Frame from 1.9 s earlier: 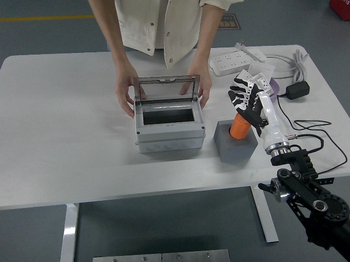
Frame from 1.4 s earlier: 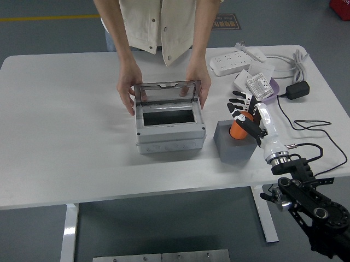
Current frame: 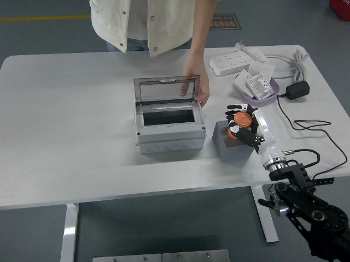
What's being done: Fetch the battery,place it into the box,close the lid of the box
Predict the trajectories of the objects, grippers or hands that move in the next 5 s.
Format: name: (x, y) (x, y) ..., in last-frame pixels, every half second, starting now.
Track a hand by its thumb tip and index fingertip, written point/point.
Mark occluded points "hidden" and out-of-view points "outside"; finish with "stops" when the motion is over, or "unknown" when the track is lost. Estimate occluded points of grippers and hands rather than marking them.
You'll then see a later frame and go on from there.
orange cylindrical battery: (240, 126) (238, 127) (238, 127) (239, 129) (238, 117) (223, 95) (193, 94) (179, 99) (177, 101) (173, 102) (171, 103)
gray block with round hole: (234, 141) (234, 141) (233, 143) (235, 147) stops
human hand on the left: outside outside outside outside outside (74, 23)/(68, 39) (122, 72)/(112, 81) (145, 98)/(135, 99) stops
black and white robot hand: (229, 120)/(227, 107) (227, 122)/(225, 109) (227, 122)/(225, 113) (226, 121)/(224, 113) (224, 108)/(220, 100) (206, 93)/(201, 85) (177, 99)/(172, 91) (166, 106)/(160, 97) (163, 109)/(158, 100) (159, 109)/(153, 101) (153, 110)/(149, 101)

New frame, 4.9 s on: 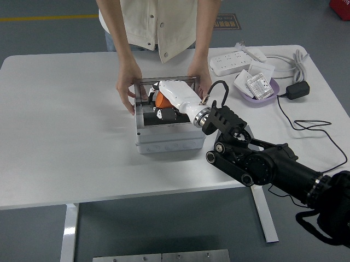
orange cylindrical battery: (170, 102) (178, 111) (182, 110) (180, 109) (171, 113) (169, 121) stops
transparent hinged box lid: (167, 90) (167, 90) (167, 90) (167, 90) (167, 91) (167, 93) (167, 94) (167, 94) (167, 99) (167, 104) (168, 107)
human hand on the right: (184, 95)/(199, 96) (184, 95)/(199, 96) (190, 96)/(204, 99) (208, 99)/(218, 114) (184, 99)/(191, 120) (185, 95)/(198, 101) (185, 94)/(198, 96) stops
black and white robot hand: (154, 109)/(149, 101) (146, 114)/(147, 100) (138, 110)/(145, 91) (135, 83)/(144, 63) (142, 71)/(153, 53) (148, 74)/(161, 59) (139, 88)/(152, 70) (140, 101)/(154, 82) (144, 116)/(157, 93) (145, 124)/(156, 102) (148, 123)/(159, 104)

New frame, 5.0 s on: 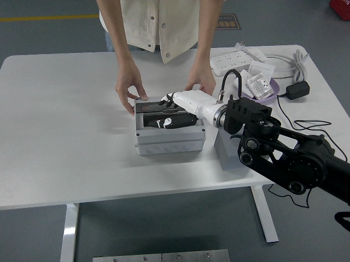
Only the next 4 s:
transparent hinged box lid: (168, 107) (168, 108) (169, 115) stops
black and white robot hand: (148, 123)/(159, 104) (167, 106)/(178, 89) (167, 122)/(178, 106) (186, 85)/(196, 68) (229, 72)/(226, 61) (305, 69)/(292, 68) (296, 73)/(281, 74) (284, 81)/(273, 79) (279, 90)/(272, 83)

